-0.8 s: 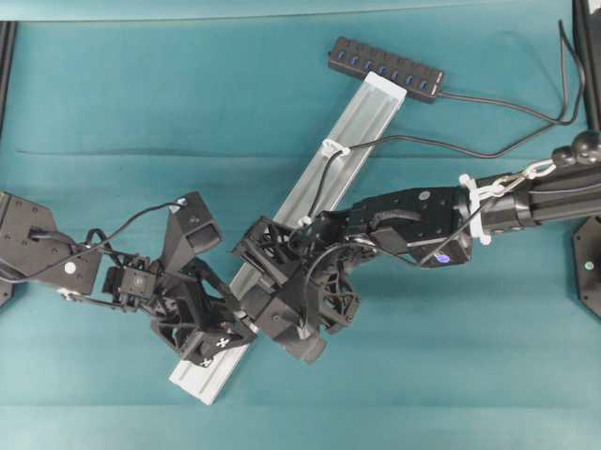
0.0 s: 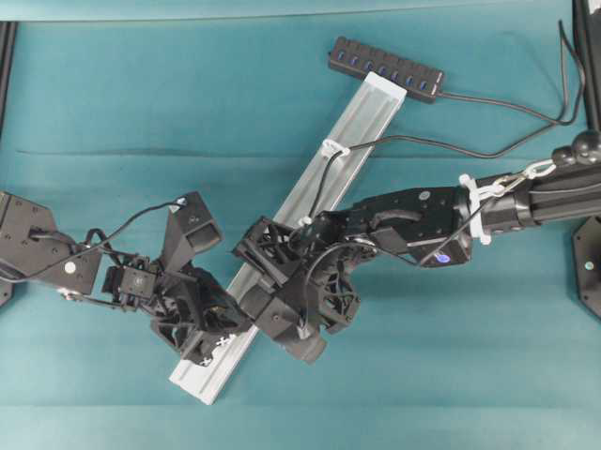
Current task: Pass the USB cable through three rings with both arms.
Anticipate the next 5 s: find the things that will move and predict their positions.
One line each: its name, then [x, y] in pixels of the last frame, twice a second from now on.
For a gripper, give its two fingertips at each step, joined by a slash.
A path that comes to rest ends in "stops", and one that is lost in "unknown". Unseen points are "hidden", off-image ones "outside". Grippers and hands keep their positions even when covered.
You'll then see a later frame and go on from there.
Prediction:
black USB cable: [435, 143] [435, 143] [429, 143] [415, 143] [401, 145] [380, 148] [376, 149] [376, 147] [372, 147] [366, 148] [364, 148]
robot's left gripper: [250, 317]/[253, 322] [249, 317]/[252, 322] [233, 320]/[236, 325] [224, 341]/[227, 345] [197, 346]/[199, 350] [179, 339]/[180, 343] [186, 342]/[188, 347] [193, 345]/[194, 350] [192, 319]/[203, 366] [191, 261]/[177, 330] [189, 236]/[172, 308]
robot's right gripper: [260, 305]/[253, 299] [266, 310]/[248, 294] [278, 313]/[246, 262] [306, 307]/[284, 249] [319, 295]/[304, 235] [343, 274]/[331, 212] [341, 269]/[331, 206] [344, 266]/[334, 203] [344, 266]/[338, 203] [353, 256]/[349, 188] [393, 251]/[388, 179]

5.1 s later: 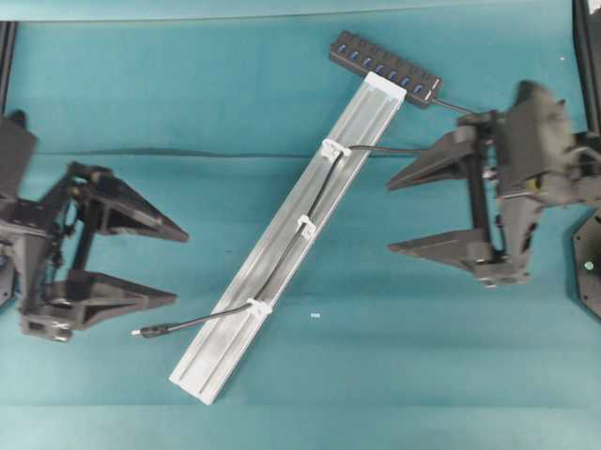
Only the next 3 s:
robot's left gripper: [183, 230]/[165, 303] [177, 209]/[157, 287] [182, 207]/[162, 287] [181, 205]/[162, 287] [181, 206]/[161, 287] [180, 206]/[161, 287] [180, 199]/[161, 281]
robot's right gripper: [401, 247]/[397, 173] [428, 237]/[423, 162] [427, 238]/[422, 163] [427, 239]/[423, 164] stops

